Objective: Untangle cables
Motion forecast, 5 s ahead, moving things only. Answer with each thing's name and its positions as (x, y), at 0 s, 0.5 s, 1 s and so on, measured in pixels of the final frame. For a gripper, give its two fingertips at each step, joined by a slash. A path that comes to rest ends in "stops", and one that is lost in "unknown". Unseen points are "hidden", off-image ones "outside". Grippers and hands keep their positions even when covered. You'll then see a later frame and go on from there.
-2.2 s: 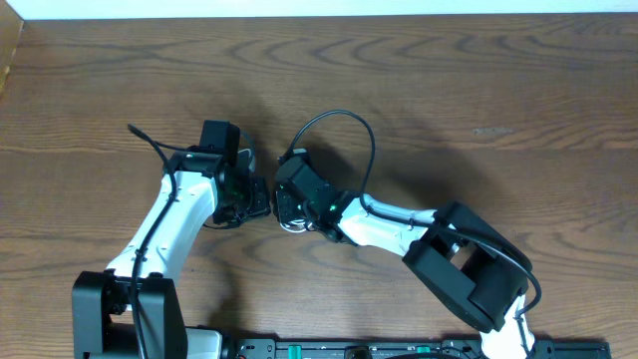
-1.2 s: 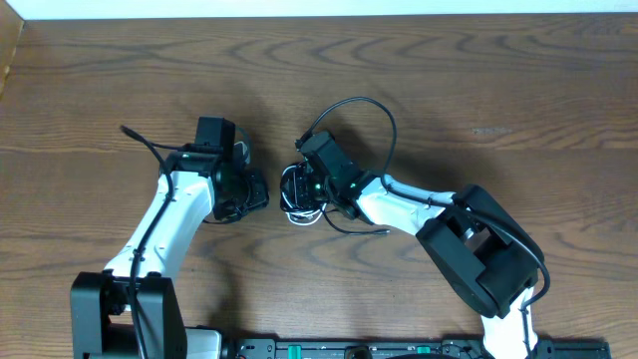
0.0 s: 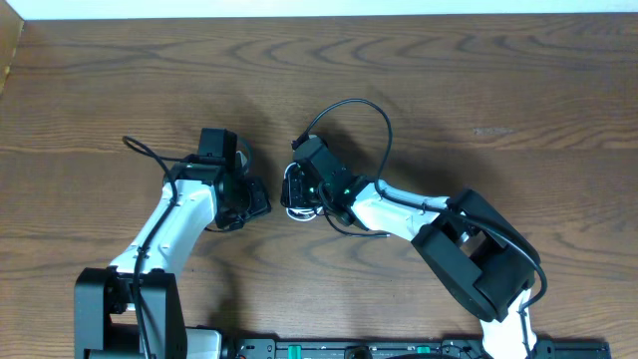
robot's right gripper: (286, 182)/(286, 182) (275, 180)/(275, 180) (276, 181)/(276, 181) (282, 179)/(287, 179) (281, 175)/(290, 174) (273, 178)/(284, 177) (274, 176)/(285, 176) (274, 180)/(283, 179) (274, 176)/(282, 176) (280, 176)/(280, 176) (276, 173)/(276, 173)

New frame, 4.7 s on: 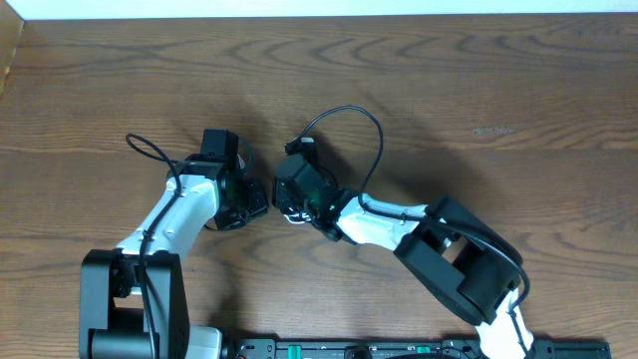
robot's left gripper: (254, 215)/(266, 209) (258, 214)/(276, 205) (262, 210)/(280, 201) (266, 209)/(284, 200) (255, 212)/(275, 203) (246, 215)/(266, 205) (237, 218)/(257, 206) stops
robot's right gripper: (280, 176)/(280, 176) (278, 171)/(278, 171) (281, 171)/(281, 171) (269, 175)/(269, 175) (281, 167)/(281, 167) (283, 170)/(283, 170) (278, 171)/(278, 171) (274, 169)/(280, 168) (267, 165)/(281, 164) (263, 175)/(277, 173) (263, 178)/(276, 176)

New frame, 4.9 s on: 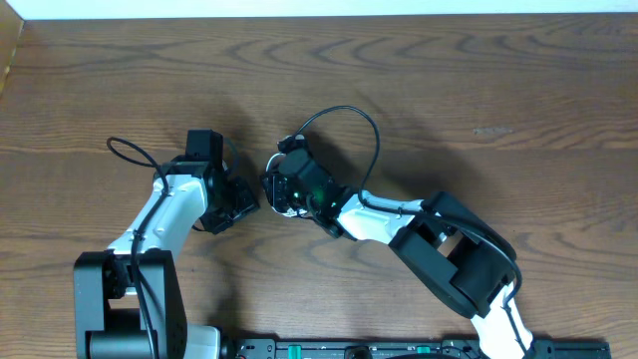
white cable: (291, 188) (294, 190) (297, 192) (290, 190) (292, 185) (299, 185) (307, 190) (308, 195) (308, 199) stops
black cable: (302, 194) (305, 194) (308, 194) (303, 189) (306, 186) (314, 185) (321, 189) (322, 192) stops
robot's left gripper: (233, 220)/(255, 207) (234, 220)/(256, 207) (248, 214)/(271, 202) (250, 213)/(273, 202) (239, 218)/(262, 205) (246, 215)/(273, 201) (280, 205)/(296, 200) (286, 203)/(300, 200) (288, 203)/(301, 200) (295, 200)/(305, 199) (300, 199)/(301, 199)
robot's right gripper: (262, 178)/(277, 176) (272, 176)/(272, 176) (275, 173)/(275, 173) (263, 174)/(263, 174) (272, 162)/(272, 162) (291, 164)/(291, 164) (293, 174)/(293, 174) (294, 174)/(294, 174) (287, 182)/(287, 182) stops

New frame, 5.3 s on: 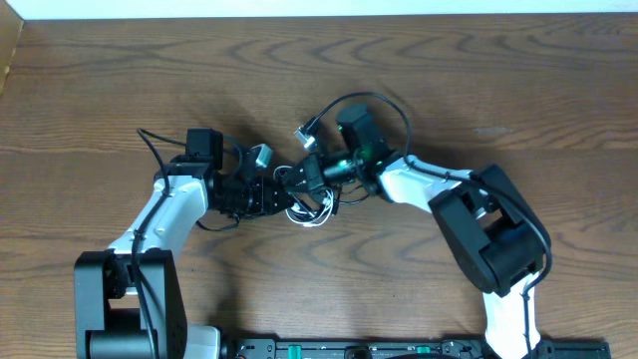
white cable: (305, 200) (298, 200) (294, 199) (294, 197) (294, 194) (292, 194) (289, 195) (286, 195) (286, 195) (288, 198) (296, 202)
black cable: (319, 196) (310, 195) (304, 194) (303, 195) (302, 196) (301, 197) (299, 197) (297, 197) (296, 195) (295, 197) (303, 199)
robot's left gripper: (281, 204)/(291, 202) (246, 211)/(258, 205) (245, 211)/(257, 205) (237, 215)/(253, 205) (246, 208)/(266, 197) (247, 204)/(268, 194) (238, 204)/(260, 194) (227, 202)/(250, 194) (237, 210)/(260, 203) (238, 210)/(261, 203) (233, 212)/(262, 203)
robot's right gripper: (277, 186)/(277, 186) (266, 198)/(266, 198) (256, 193)/(264, 190) (261, 188)/(281, 179) (299, 197)/(325, 189) (299, 201)/(331, 191) (310, 207)/(339, 194) (314, 194)/(349, 179) (298, 197)/(336, 183) (299, 196)/(338, 181) (326, 198)/(365, 183)

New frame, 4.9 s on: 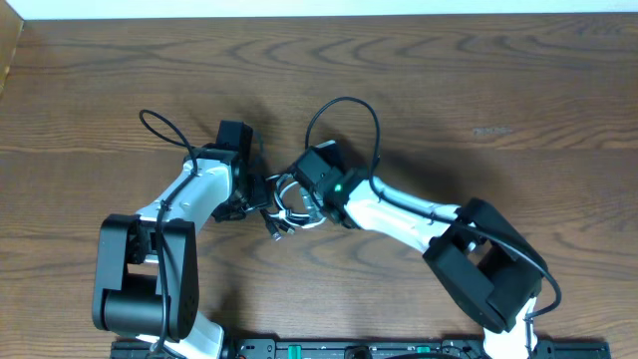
white cable: (293, 201) (311, 205) (303, 199) (303, 199) (296, 199) (291, 199) stops
robot's left gripper: (233, 212)/(262, 203) (228, 212)/(261, 203) (228, 212)/(261, 203) (228, 212)/(261, 203) (240, 209)/(252, 206) stops
robot's right gripper: (319, 196)/(358, 182) (345, 196)/(384, 175) (331, 194)/(369, 172) (312, 179)/(351, 157) (306, 184)/(344, 163) (315, 183)/(315, 183) (317, 195)/(332, 189) (328, 194)/(342, 189) (327, 201)/(342, 196) (335, 205)/(350, 199) (335, 181)/(362, 171)

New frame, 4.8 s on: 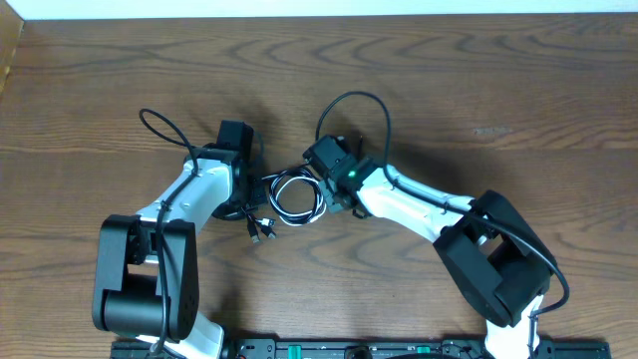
white cable: (290, 199) (290, 199) (290, 199) (294, 212) (315, 208) (321, 198) (315, 201) (308, 204) (304, 206) stops
black cable: (297, 195) (296, 195) (294, 196) (296, 203) (311, 194) (315, 187) (308, 190) (301, 192) stops
robot's left gripper: (245, 207)/(247, 207) (245, 207)/(247, 207) (245, 207)/(247, 207) (241, 208)/(243, 208) (242, 209)/(245, 208) (245, 208)/(248, 207) (243, 208)/(246, 207) (238, 208)/(243, 207) (227, 211)/(251, 204) (234, 209)/(246, 205) (234, 209)/(246, 205)
robot's right gripper: (337, 189)/(353, 182) (322, 177)/(349, 167) (278, 201)/(299, 191) (305, 232)/(325, 224) (337, 209)/(362, 205) (343, 197)/(374, 191) (325, 197)/(360, 186) (309, 208)/(341, 196) (310, 210)/(334, 200) (313, 201)/(318, 199) (305, 204)/(314, 200)

